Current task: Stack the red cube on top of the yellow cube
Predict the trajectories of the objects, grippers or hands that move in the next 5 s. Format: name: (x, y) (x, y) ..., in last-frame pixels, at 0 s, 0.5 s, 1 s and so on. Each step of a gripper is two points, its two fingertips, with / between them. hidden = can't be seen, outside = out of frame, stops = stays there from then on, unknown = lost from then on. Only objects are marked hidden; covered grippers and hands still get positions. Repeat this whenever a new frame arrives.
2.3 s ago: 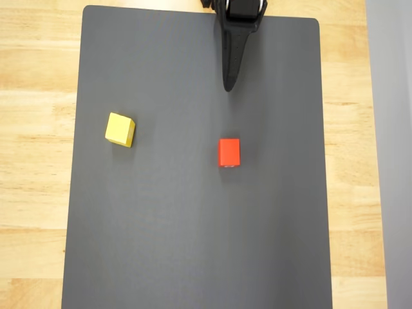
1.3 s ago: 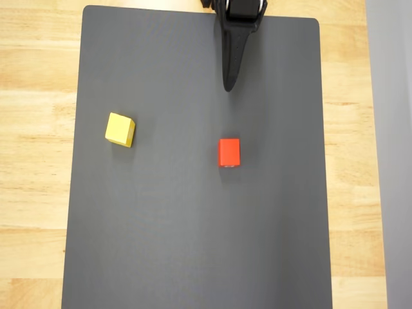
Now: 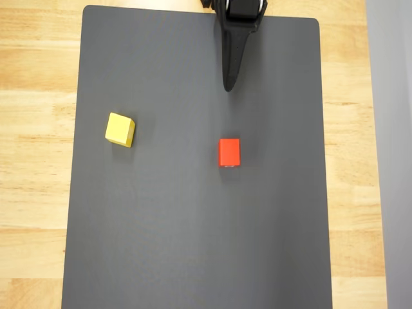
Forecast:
black robot gripper: (228, 91)/(228, 89) (228, 91)/(228, 89) (228, 91)/(228, 89) (229, 93)/(228, 89) (237, 101)/(228, 90) (244, 107)/(229, 90) (237, 133)/(226, 107) (225, 155)/(220, 121) (224, 162)/(222, 124) (224, 168)/(225, 127) (225, 168)/(226, 131)

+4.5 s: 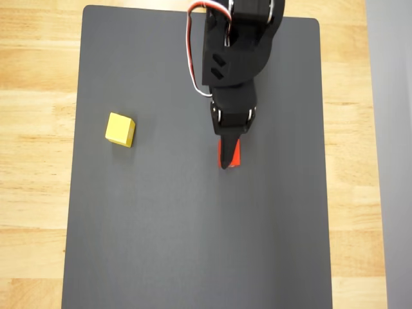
red cube: (229, 153) (229, 152) (230, 152) (230, 151) (224, 150) (218, 149) (197, 141) (153, 121) (118, 106) (103, 111) (106, 120)
black robot gripper: (224, 168)/(225, 127) (225, 168)/(226, 131) (226, 167)/(228, 134) (227, 167)/(230, 137) (220, 165)/(224, 135) (212, 164)/(218, 133) (188, 154)/(197, 124) (139, 130)/(153, 103) (101, 112)/(119, 89) (85, 118)/(106, 95) (87, 127)/(108, 104)

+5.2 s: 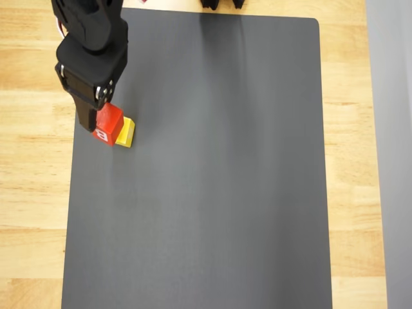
red cube: (107, 124) (118, 123) (115, 120) (116, 126) stops
black robot gripper: (89, 131)/(110, 108) (101, 130)/(120, 107) (97, 126)/(117, 103) (85, 141)/(115, 103) (109, 170)/(131, 117) (183, 177)/(194, 128) (208, 156)/(213, 132) (218, 135)/(220, 126) (219, 117)/(221, 112) (220, 106)/(221, 102) (220, 96)/(220, 93)

